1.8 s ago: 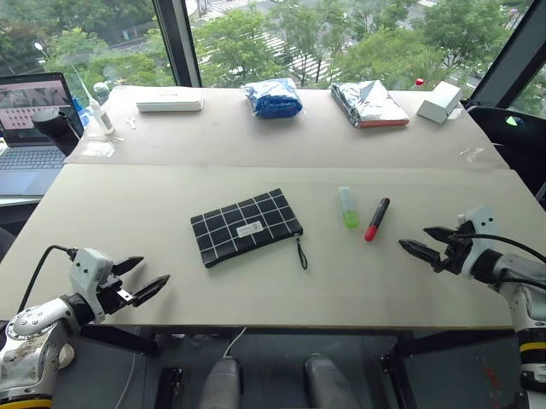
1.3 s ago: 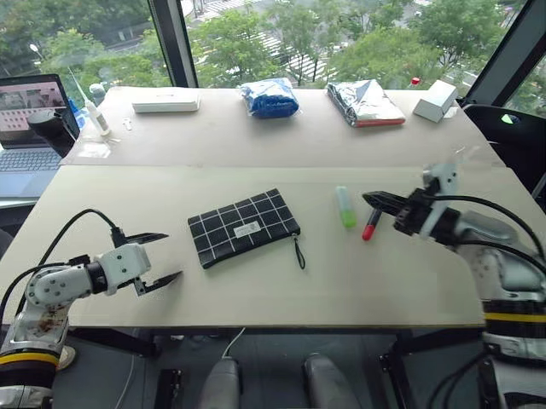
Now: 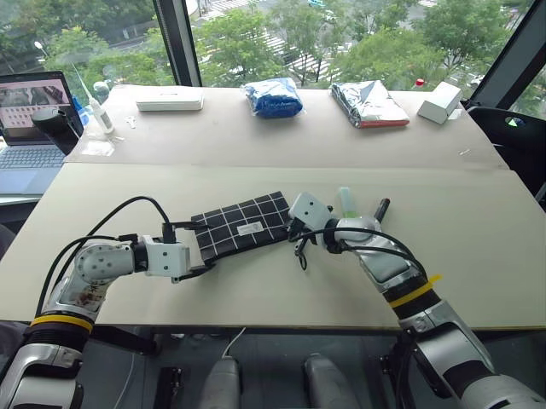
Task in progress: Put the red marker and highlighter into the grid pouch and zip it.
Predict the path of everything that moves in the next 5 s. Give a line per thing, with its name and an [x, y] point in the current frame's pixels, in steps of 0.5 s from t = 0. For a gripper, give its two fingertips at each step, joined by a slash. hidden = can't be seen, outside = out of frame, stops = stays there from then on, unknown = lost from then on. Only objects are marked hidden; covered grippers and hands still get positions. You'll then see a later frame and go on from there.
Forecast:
black grid pouch: [248, 228] [248, 228] [248, 228] [247, 227] [244, 224] [241, 222] [247, 212] [251, 204] stops
left gripper: [216, 264]/[212, 226] [204, 267]/[200, 229] [216, 260]/[212, 223] [224, 254]/[220, 225] [229, 248]/[225, 231] [234, 241]/[230, 237] [237, 228]/[233, 225] [238, 219]/[235, 216] [238, 216]/[235, 213] [238, 213]/[235, 210] [236, 211]/[233, 208]
right gripper: [283, 228]/[288, 225] [284, 228]/[288, 225] [284, 228]/[288, 224] [285, 217]/[291, 212] [286, 199]/[297, 192] [287, 181]/[302, 172] [294, 191]/[311, 181] [289, 206]/[308, 196] [271, 208]/[283, 201] [254, 210]/[259, 207] [235, 221]/[237, 217]

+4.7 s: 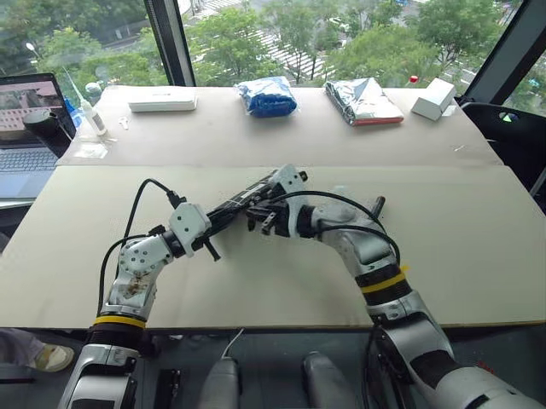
black grid pouch: [253, 200] [255, 205] [258, 205] [260, 206] [262, 207] [261, 208] [259, 209] [258, 209] [259, 210] [263, 215] [264, 216]
red and black marker: [377, 220] [377, 220] [377, 220] [377, 220] [379, 221] [386, 222] [377, 219] [343, 210] [314, 211] [297, 217] hidden
left gripper: [238, 212]/[235, 209] [238, 212]/[235, 209] [242, 215]/[239, 211] [246, 217]/[242, 214] [247, 219]/[244, 215] [246, 219]/[243, 216] [244, 218]/[241, 215] [244, 219]/[240, 216] [244, 222]/[241, 219] [248, 230]/[245, 226] [250, 227]/[247, 222]
right gripper: [247, 211]/[249, 209] [270, 212]/[277, 208] [358, 190]/[376, 185] [383, 202]/[405, 200] [377, 214]/[398, 213] [377, 219]/[393, 217] [371, 217]/[378, 215] [335, 210]/[338, 206] [304, 212]/[305, 207] [287, 220]/[288, 215] [263, 222]/[264, 216]

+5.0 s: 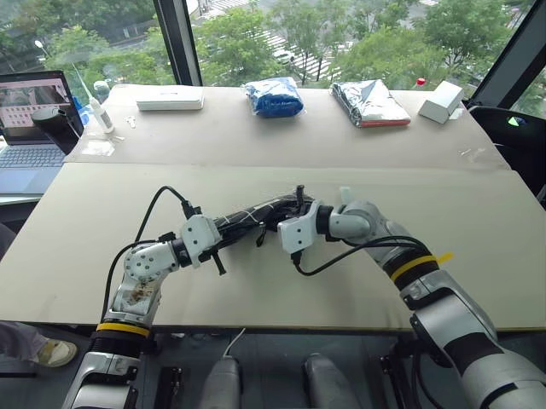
green highlighter: [348, 208] [348, 208] [348, 208] [348, 208] [353, 181] [357, 154] [336, 206] [322, 220] [292, 225] hidden hidden
right gripper: [263, 222]/[264, 216] [292, 205]/[295, 175] [343, 173]/[362, 159] [337, 208]/[356, 199] [345, 186]/[362, 177] [353, 165]/[369, 155] [334, 216]/[340, 200] [321, 228]/[326, 213] [281, 231]/[283, 216] [290, 216]/[295, 193] [310, 198]/[317, 164]

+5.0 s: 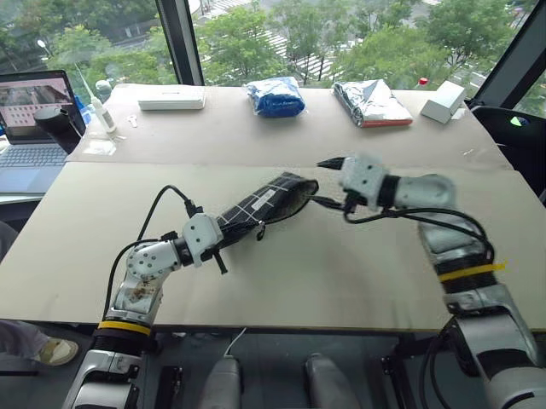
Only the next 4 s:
black grid pouch: [264, 206] [269, 214] [270, 214] [270, 214] [270, 216] [271, 217] [274, 219] [284, 221] [288, 227]
left gripper: [253, 224]/[250, 220] [254, 227]/[251, 222] [255, 225]/[252, 221] [255, 225]/[252, 221] [254, 227]/[251, 223] [255, 229]/[252, 225] [257, 230]/[254, 226] [266, 231]/[264, 221] [276, 244]/[278, 206]
right gripper: [310, 198]/[317, 164] [287, 262]/[299, 238] [253, 247]/[267, 225] [259, 236]/[262, 233] [309, 234]/[312, 231] [332, 238]/[336, 232] [354, 233]/[365, 222] [376, 243]/[389, 229] [382, 243]/[397, 229]

